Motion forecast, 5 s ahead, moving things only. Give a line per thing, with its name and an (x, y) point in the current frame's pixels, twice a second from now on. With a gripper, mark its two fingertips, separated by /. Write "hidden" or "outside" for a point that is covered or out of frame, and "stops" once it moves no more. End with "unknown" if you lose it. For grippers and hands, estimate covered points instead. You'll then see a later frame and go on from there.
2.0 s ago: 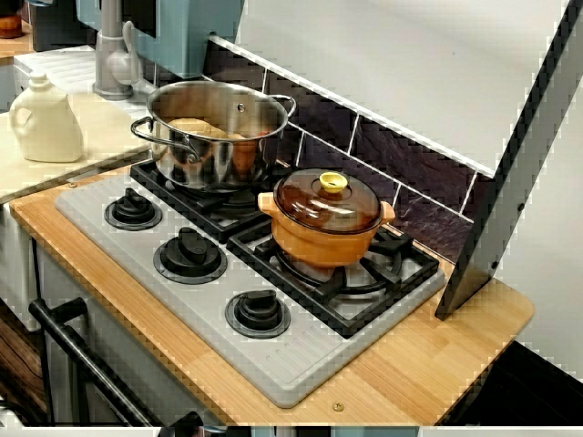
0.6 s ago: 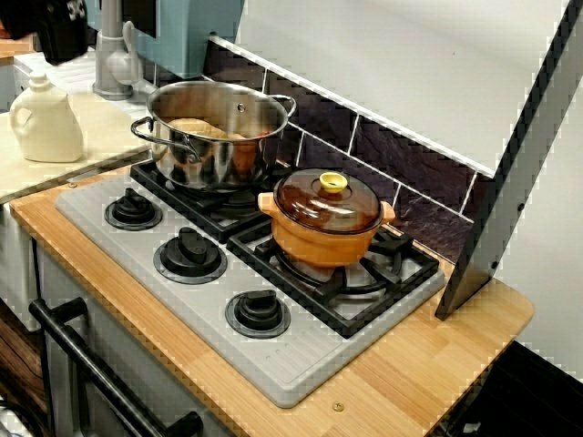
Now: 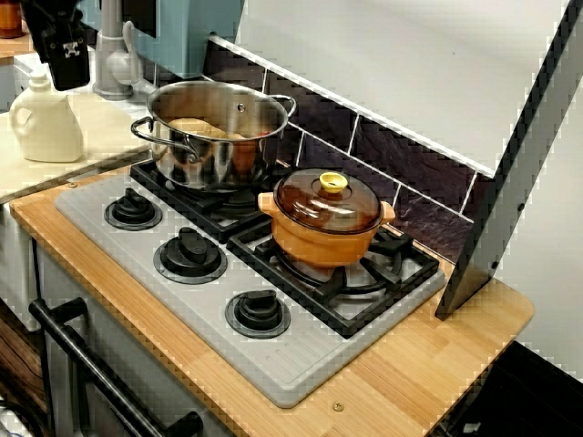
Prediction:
black robot gripper: (73, 86)/(46, 60) (59, 86)/(44, 59) (47, 78)/(38, 53) (43, 81)/(38, 55) (39, 74)/(36, 50) (40, 79)/(37, 55) (39, 80)/(38, 56) (39, 76)/(38, 52) (38, 93)/(38, 68) (38, 111)/(38, 86) (39, 110)/(39, 88)

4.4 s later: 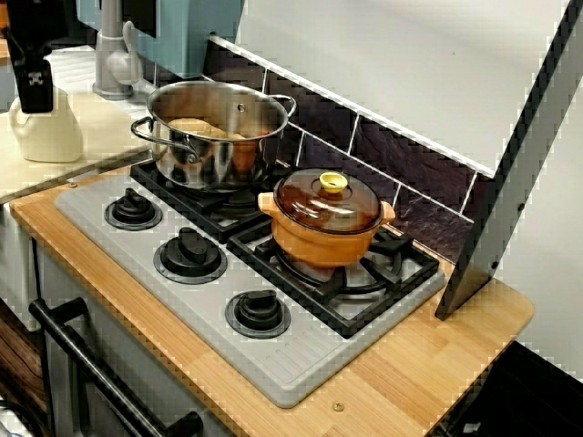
cream milk jug: (46, 122) (45, 119) (44, 116) (42, 113) (44, 100) (52, 87) (58, 76) (70, 55) (81, 45) (93, 45) (105, 46)
black robot gripper: (37, 111)/(37, 86) (39, 110)/(39, 88) (40, 109)/(40, 90) (42, 108)/(41, 92) (45, 93)/(44, 79) (53, 78)/(52, 64) (58, 62)/(56, 49) (70, 37)/(67, 26) (80, 23)/(77, 14) (90, 21)/(87, 12) (101, 19)/(97, 11)

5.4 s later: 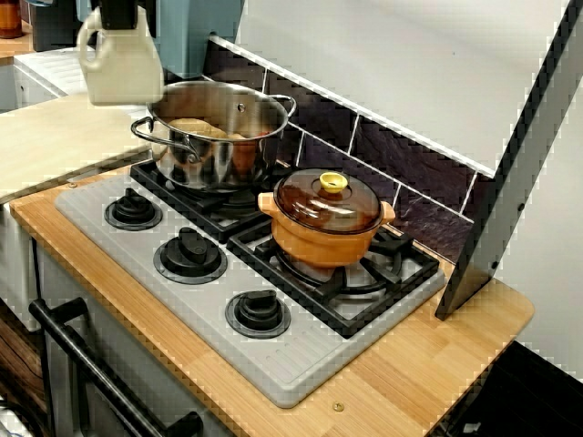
cream milk jug: (121, 55) (147, 57) (169, 63) (179, 65) (184, 62) (189, 63) (193, 66) (186, 78) (179, 76) (173, 74) (169, 53)
black robot gripper: (119, 28)/(114, 19) (147, 29)/(140, 20) (171, 33)/(162, 25) (182, 35)/(172, 27) (189, 33)/(178, 25) (195, 32)/(183, 24) (201, 36)/(187, 27) (193, 48)/(178, 39) (186, 47)/(170, 38) (179, 45)/(164, 36) (174, 23)/(160, 15)

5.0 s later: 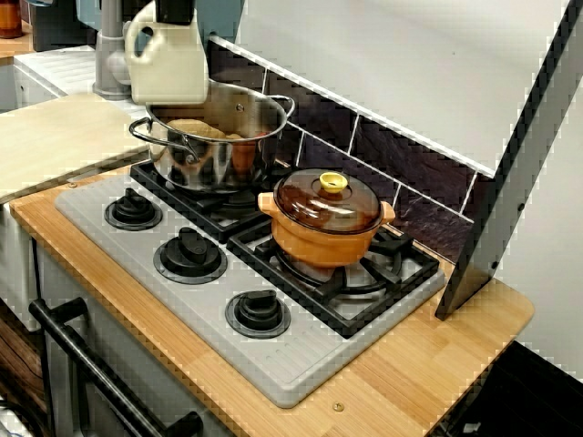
cream milk jug: (169, 53) (153, 53) (141, 65) (141, 65) (136, 48) (142, 45) (169, 55) (196, 46) (215, 38) (236, 37) (243, 43)
black robot gripper: (174, 23)/(160, 15) (155, 24)/(140, 19) (144, 36)/(123, 33) (142, 36)/(119, 34) (137, 19)/(109, 21) (144, 16)/(111, 19) (172, 27)/(137, 30) (203, 22)/(167, 26) (223, 15)/(188, 20) (245, 17)/(209, 22) (253, 28)/(217, 32)

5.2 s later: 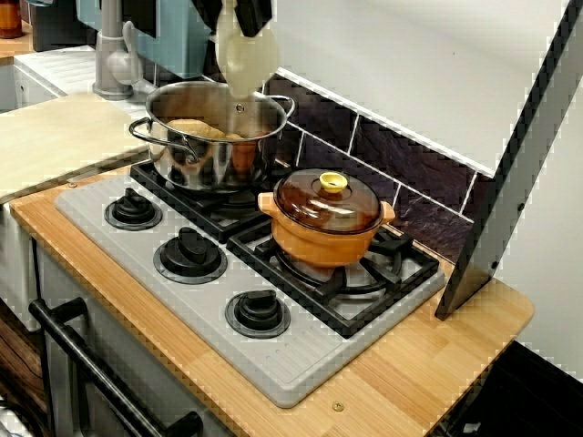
cream milk jug: (246, 46) (232, 50) (228, 54) (228, 63) (227, 74) (227, 84) (223, 75) (221, 44) (210, 19) (195, 12) (180, 11)
black robot gripper: (257, 33)/(220, 36) (242, 43)/(206, 42) (236, 49)/(200, 46) (235, 59)/(200, 54) (235, 71)/(199, 64) (233, 80)/(199, 72) (231, 71)/(196, 63) (228, 30)/(192, 28) (214, 0)/(179, 0) (203, 0)/(169, 0) (192, 0)/(159, 0)

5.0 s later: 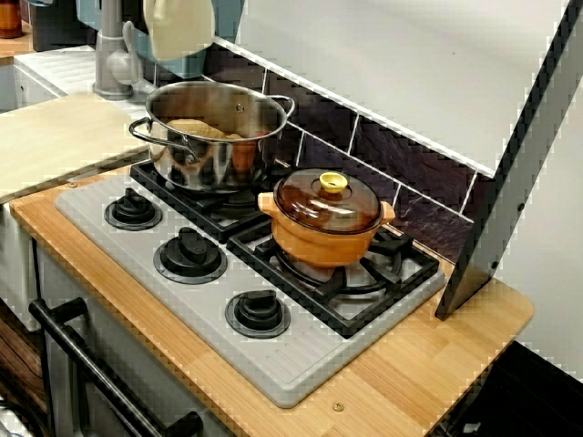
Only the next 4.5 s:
cream milk jug: (180, 11) (167, 12) (159, 22) (156, 29) (156, 42) (162, 62) (163, 72) (165, 75) (165, 71) (168, 79)
black robot gripper: (192, 0)/(159, 0) (183, 0)/(150, 0) (180, 4)/(148, 0) (184, 15)/(151, 2) (186, 32)/(155, 15) (190, 56)/(160, 38) (190, 68)/(160, 49) (191, 74)/(160, 53) (189, 71)/(159, 50) (191, 81)/(160, 58)

